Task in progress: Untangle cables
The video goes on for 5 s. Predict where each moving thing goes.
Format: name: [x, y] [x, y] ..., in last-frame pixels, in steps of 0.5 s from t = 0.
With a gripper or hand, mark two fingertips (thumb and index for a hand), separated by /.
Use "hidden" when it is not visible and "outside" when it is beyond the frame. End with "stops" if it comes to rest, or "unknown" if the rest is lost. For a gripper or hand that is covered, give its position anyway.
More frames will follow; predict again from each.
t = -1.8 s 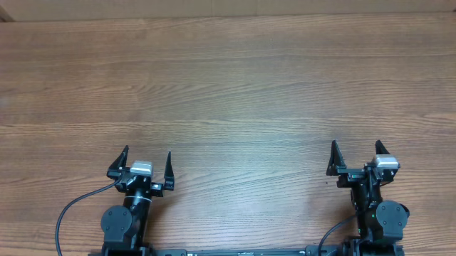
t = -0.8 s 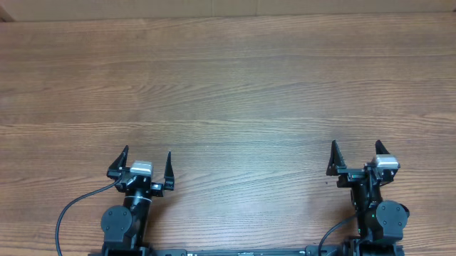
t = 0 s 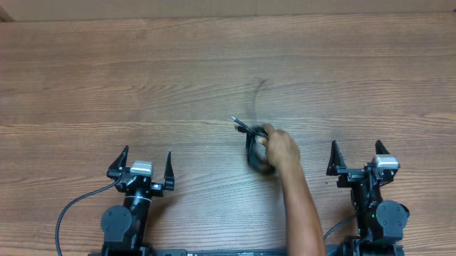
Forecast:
black cable bundle: [258, 144] [252, 97] stops
human hand: [259, 139]/[264, 126] [311, 199]/[312, 183] outside outside outside outside outside outside outside outside outside

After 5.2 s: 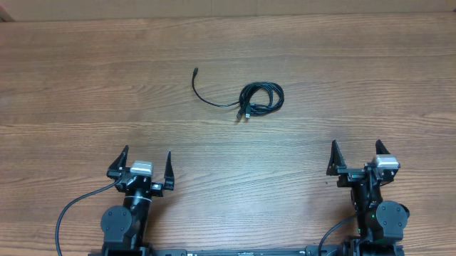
robot's left gripper: [128, 146]/[167, 151] [127, 139]/[170, 149] [106, 135]/[158, 149] [144, 151]/[186, 180] [158, 159]/[196, 193] [152, 134]/[187, 144] [151, 115]/[185, 123] [153, 111]/[188, 117] [152, 109]/[188, 116] [155, 107]/[190, 111] [155, 107]/[190, 112]
robot's right gripper: [336, 142]/[375, 142] [330, 142]/[371, 133] [352, 156]/[403, 144] [353, 211]/[406, 189] [349, 222]/[398, 190] [355, 99]/[390, 112] [298, 86]/[328, 101] [269, 78]/[301, 83] [265, 82]/[293, 86] [267, 93]/[288, 96] [268, 96]/[287, 99]

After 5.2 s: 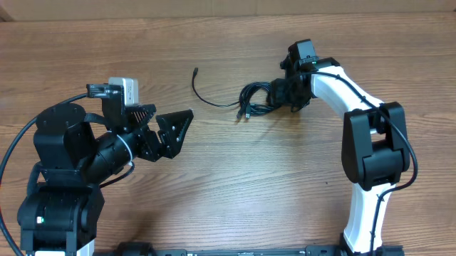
black cable bundle: [252, 97] [246, 105] [243, 98] [241, 91] [223, 114] [226, 121] [229, 122] [231, 123] [230, 122] [252, 122] [263, 131]
robot's left gripper: [155, 107]/[190, 112] [155, 106]/[190, 111] [159, 106]/[193, 109] [164, 105]/[197, 110] [187, 108]/[217, 129] [196, 114]/[209, 124] [203, 119]/[203, 119] [204, 116]/[204, 116] [203, 122]/[203, 122] [197, 115]/[212, 130] [197, 114]/[216, 136]
robot's right gripper: [271, 101]/[284, 102] [273, 101]/[273, 101] [271, 77]/[272, 77] [268, 74]/[268, 74] [241, 101]/[242, 101] [249, 117]/[249, 117] [250, 121]/[250, 121] [262, 122]/[263, 122] [261, 119]/[265, 117] [262, 113]/[262, 113] [263, 114]/[263, 114]

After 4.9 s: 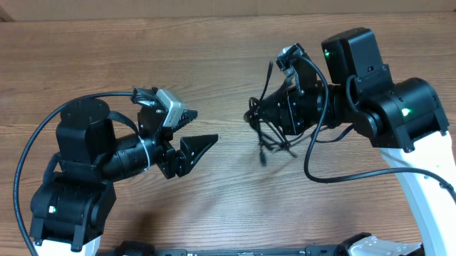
black cable bundle: [271, 122] [251, 139] [239, 138] [231, 137] [233, 134] [233, 133] [234, 124] [248, 122] [266, 116] [243, 134] [190, 171]
robot's left gripper: [197, 114]/[216, 135] [197, 113]/[217, 136] [189, 122]/[210, 144] [190, 121]/[204, 134] [198, 125]/[198, 125] [195, 117]/[204, 126] [205, 115]/[205, 115] [204, 120]/[204, 120] [196, 128]/[196, 128] [188, 130]/[188, 130] [180, 128]/[181, 128]
robot's right gripper: [262, 112]/[262, 112] [257, 118]/[257, 118] [244, 113]/[244, 113] [234, 115]/[234, 115] [232, 118]/[232, 118] [232, 116]/[232, 116] [231, 108]/[231, 108] [278, 82]/[278, 82] [308, 72]/[308, 72] [328, 66]/[346, 67] [316, 64]/[357, 66]

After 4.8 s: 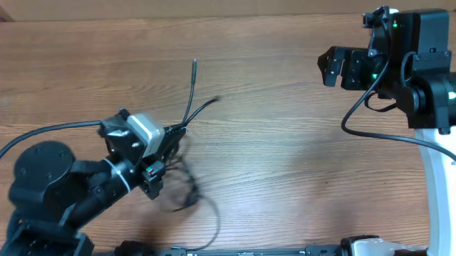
black cable bundle: [186, 174] [199, 164] [201, 141] [191, 118] [188, 117] [187, 120] [184, 123] [188, 126] [199, 133] [224, 149] [225, 146]
robot's left gripper: [182, 127]/[182, 127] [170, 116]/[170, 116] [176, 62]/[176, 62] [175, 29]/[175, 29] [166, 18]/[167, 18] [163, 12]/[163, 12] [165, 22]/[165, 22] [177, 33]/[177, 33] [183, 43]/[185, 42] [174, 57]/[194, 52] [167, 90]/[189, 84]
robot's right gripper: [322, 63]/[364, 65] [303, 75]/[341, 74] [291, 102]/[321, 92] [261, 127]/[286, 109] [235, 136]/[253, 115] [220, 145]/[234, 126] [196, 150]/[212, 133] [199, 129]/[216, 118] [222, 107]/[222, 107] [251, 90]/[251, 90] [259, 64]/[259, 64]

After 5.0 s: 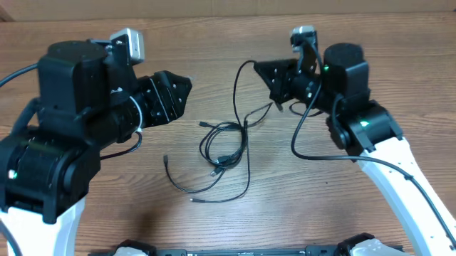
black cable bundle: [225, 146] [235, 124] [253, 106] [255, 102] [256, 104] [244, 119] [240, 121] [238, 114] [233, 110] [226, 112] [225, 111]
robot's left gripper: [167, 90]/[189, 84] [173, 107]/[196, 101] [198, 109]/[219, 111] [230, 112]/[248, 125] [238, 125]/[238, 125] [238, 125]/[238, 125] [236, 97]/[236, 97] [224, 83]/[224, 83] [219, 71]/[219, 71] [219, 79]/[219, 79] [221, 72]/[221, 72]
robot's right gripper: [259, 64]/[259, 64] [269, 37]/[269, 37] [275, 16]/[275, 16] [275, 8]/[275, 8] [275, 7]/[275, 7] [274, 44]/[295, 46] [270, 64]/[306, 69] [268, 91]/[300, 84] [264, 129]/[280, 101] [253, 122]/[258, 87] [245, 126]/[245, 93]

